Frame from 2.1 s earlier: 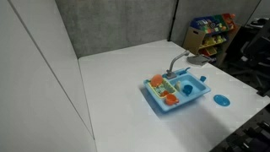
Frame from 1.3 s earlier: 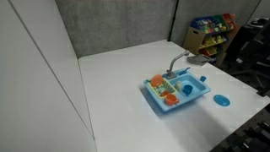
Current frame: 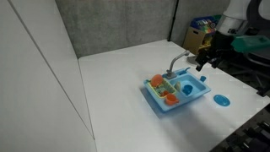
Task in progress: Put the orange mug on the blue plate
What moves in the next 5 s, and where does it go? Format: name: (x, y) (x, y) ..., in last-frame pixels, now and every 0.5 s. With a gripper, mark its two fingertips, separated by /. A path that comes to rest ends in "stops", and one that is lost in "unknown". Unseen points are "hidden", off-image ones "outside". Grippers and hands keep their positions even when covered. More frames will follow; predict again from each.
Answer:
orange mug: (171, 100) (171, 100) (171, 100) (171, 100) (171, 100) (171, 100) (171, 100) (171, 100) (172, 98) (174, 94) (179, 89)
gripper: (213, 67)/(199, 70) (198, 76)/(186, 81) (190, 83)/(180, 90) (189, 87)/(180, 96) (189, 89)/(180, 98) (182, 91)/(174, 100) (177, 89)/(170, 98) (175, 92)/(168, 102) (174, 94)/(168, 103) (173, 94)/(168, 100) (178, 84)/(173, 89)

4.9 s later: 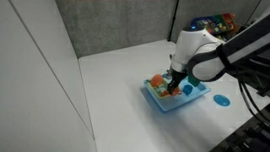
orange mug: (175, 91) (190, 82) (206, 74) (221, 70) (236, 68) (241, 71) (236, 74) (232, 77) (231, 77) (229, 82) (227, 88)
gripper: (175, 87)/(171, 93) (189, 76)/(184, 81) (207, 69)/(201, 74) (223, 67)/(215, 70) (238, 66)/(229, 68) (245, 69)/(236, 70) (238, 73)/(229, 75) (235, 76)/(226, 77) (234, 76)/(225, 77) (233, 82)/(224, 83) (231, 87)/(222, 89)

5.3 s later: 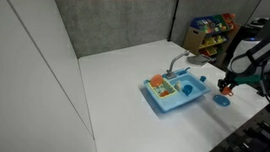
orange mug: (227, 91) (226, 94) (226, 97) (225, 99) stops
gripper: (229, 90)/(221, 91) (229, 94)/(221, 95) (228, 96)/(220, 98) (228, 97)/(220, 98) (230, 95)/(218, 97) (227, 89)/(215, 91) (222, 84)/(210, 87) (219, 81)/(207, 84) (221, 77)/(208, 81) (227, 71)/(213, 75) (238, 59)/(223, 63)

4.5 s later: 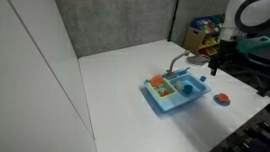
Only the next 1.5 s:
gripper: (227, 71)/(213, 75) (239, 58)/(224, 62) (251, 46)/(234, 50) (249, 45)/(236, 50)

